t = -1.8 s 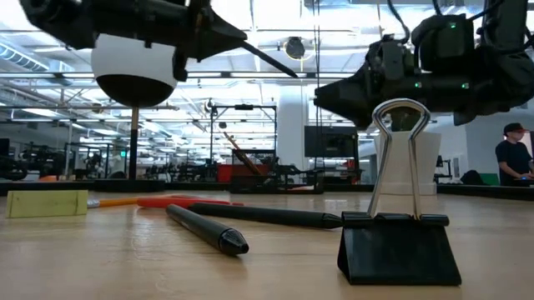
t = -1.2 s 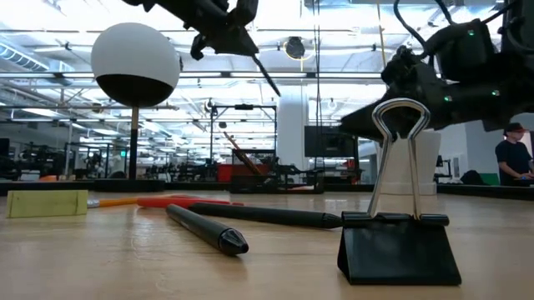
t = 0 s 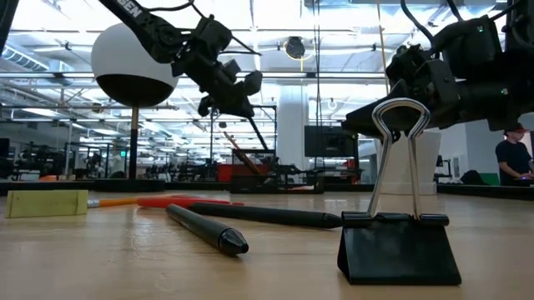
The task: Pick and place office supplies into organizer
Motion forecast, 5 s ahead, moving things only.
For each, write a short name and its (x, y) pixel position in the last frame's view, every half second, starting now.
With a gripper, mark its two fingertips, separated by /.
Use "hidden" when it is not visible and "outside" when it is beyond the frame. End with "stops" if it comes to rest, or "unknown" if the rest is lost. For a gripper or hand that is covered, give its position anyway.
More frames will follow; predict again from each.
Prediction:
black pen: (257, 133) (254, 145) (251, 158) (249, 165) (249, 165) hidden hidden (249, 165) stops
red-handled scissors: (199, 203) (199, 203) (199, 203) (199, 203) (199, 203) (193, 203) (199, 203) (236, 202) (258, 202) stops
robot's left gripper: (250, 115)/(254, 113) (261, 109)/(263, 108) (293, 76)/(295, 73) (266, 27)/(267, 23) outside outside outside outside outside outside outside
robot's right gripper: (346, 119)/(342, 126) (347, 124)/(343, 130) (357, 138)/(351, 144) (341, 164)/(334, 164) (240, 166)/(243, 163) (196, 203)/(203, 200) (248, 248)/(251, 240) (261, 203)/(263, 200) (244, 157)/(248, 158) (233, 190)/(237, 189) (247, 214)/(251, 211)

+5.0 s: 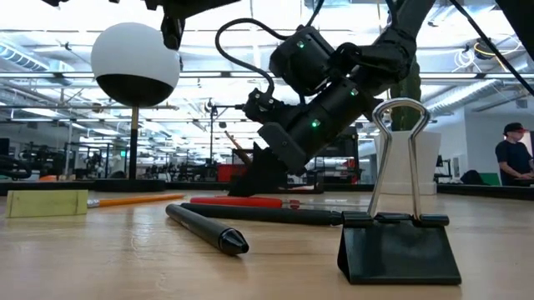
red-handled scissors: (260, 203) (284, 181) (307, 160) (319, 154) (313, 172) (308, 190) (306, 200) (308, 198) (311, 196) (306, 167) (296, 120)
robot's left gripper: outside outside outside (235, 21)/(235, 16) (235, 70)/(241, 53) (232, 82)/(244, 51) (233, 80)/(243, 53) (233, 79)/(242, 52) (233, 78)/(242, 51) (234, 81)/(245, 55) (243, 74)/(251, 47)
robot's right gripper: (247, 214)/(251, 211) (262, 224)/(262, 224) (265, 173)/(266, 173) (294, 108)/(294, 108) (293, 104)/(294, 104) (309, 168)/(301, 165) (293, 189)/(286, 183) (295, 215)/(289, 210) (291, 220)/(291, 219) (281, 153)/(280, 152) (270, 116)/(269, 115)

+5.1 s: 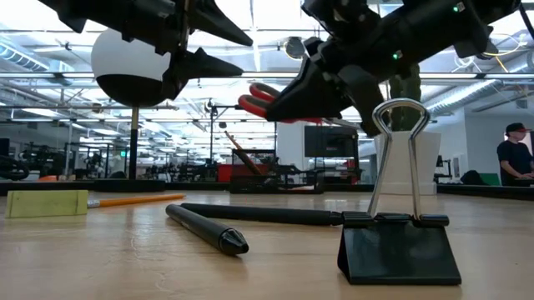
red-handled scissors: (294, 111) (278, 87) (270, 83) (273, 84) (267, 76) (246, 70) (243, 96) (241, 104) (236, 121) (240, 124) (246, 127)
robot's left gripper: (243, 71)/(251, 43) (242, 74)/(249, 49) (244, 70)/(248, 56) (248, 64)/(249, 60) (249, 66)/(250, 63) (234, 50)/(236, 48) (240, 84)/(242, 84) (239, 82)/(241, 82) (236, 103)/(238, 103) (247, 102)/(249, 102) (250, 103)/(253, 102)
robot's right gripper: (268, 114)/(268, 113) (251, 88)/(251, 88) (241, 80)/(241, 80) (255, 85)/(255, 83) (333, 47)/(331, 46) (365, 94)/(363, 92) (364, 91)/(362, 89) (364, 91)/(362, 89) (362, 92)/(360, 90) (354, 99)/(353, 97) (359, 109)/(358, 107)

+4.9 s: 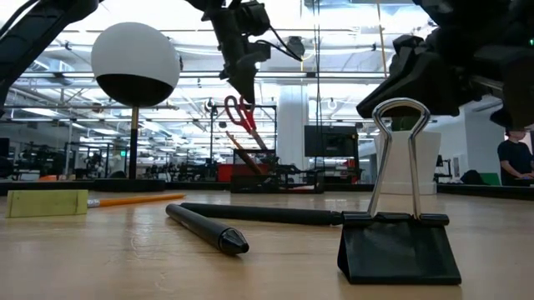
red-handled scissors: (246, 123) (246, 140) (245, 153) stops
black pen: (264, 214) (264, 214) (264, 214) (264, 214) (264, 214) (264, 214) (263, 214) (265, 211) (276, 185) (298, 125) (321, 66)
robot's left gripper: (250, 103)/(252, 103) (254, 99)/(260, 97) (259, 69)/(267, 65) (260, 13)/(268, 1) (238, 44)/(245, 27) (240, 33)/(246, 15) (241, 29)/(247, 11) (243, 25)/(248, 7) (243, 23)/(248, 5) (246, 19)/outside (247, 12)/outside
robot's right gripper: (360, 111)/(359, 109) (359, 109)/(358, 107) (372, 101)/(364, 103) (370, 90)/(356, 99) (348, 166)/(335, 166) (314, 218)/(304, 210) (311, 249)/(309, 241) (337, 256)/(336, 251) (334, 249)/(334, 248) (333, 121)/(332, 122) (342, 58)/(341, 60)

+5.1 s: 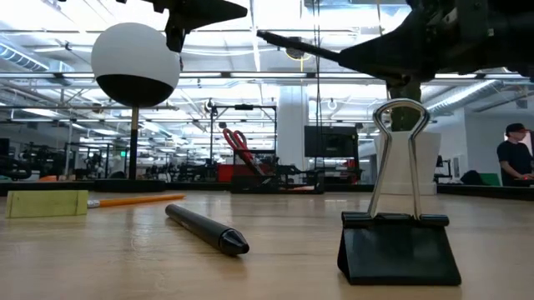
black pen: (325, 54) (313, 44) (301, 34) (289, 23) (278, 16) (267, 8) (264, 48) (264, 92) (262, 119) (260, 146) (259, 162)
robot's left gripper: (247, 11)/outside (247, 10)/outside (250, 15)/outside (256, 16)/(260, 2) (265, 7)/(266, 2) outside (258, 33)/(261, 31) (260, 75)/(262, 74) (267, 104)/(269, 103) (262, 118)/(268, 116) (267, 119)/(277, 113)
robot's right gripper: (340, 57)/(339, 59) (320, 30)/(320, 32) (300, 22)/(299, 24) (295, 25)/(295, 27) (305, 33)/(303, 40) (373, 57)/(362, 66) (398, 83)/(387, 90) (392, 81)/(383, 88) (392, 99)/(384, 103) (391, 102)/(384, 107) (393, 108)/(386, 112)

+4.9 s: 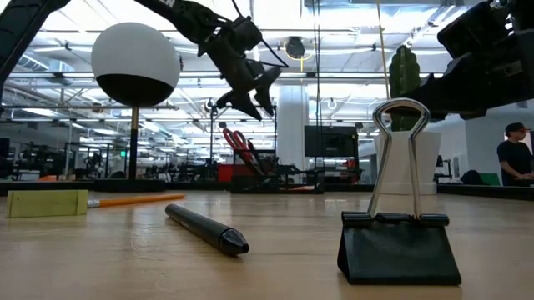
large black binder clip: (399, 217) (399, 217) (399, 217) (399, 217) (398, 216) (341, 242) (341, 242) (321, 238) (301, 235) (268, 232) (275, 167)
robot's left gripper: (262, 119)/(273, 114) (291, 102)/(299, 95) (312, 69)/(319, 61) (287, 21)/(291, 10) (286, 10)/outside outside (280, 3)/outside (280, 3)/outside (280, 4)/outside (280, 4)/outside outside
robot's right gripper: (392, 102)/(384, 107) (405, 113)/(394, 120) (429, 112)/(406, 125) (442, 47)/(393, 81) (383, 19)/(334, 80) (364, 87)/(330, 116) (364, 200)/(337, 183) (329, 236)/(308, 217) (309, 257)/(302, 251) (280, 240)/(280, 240) (266, 150)/(266, 150)

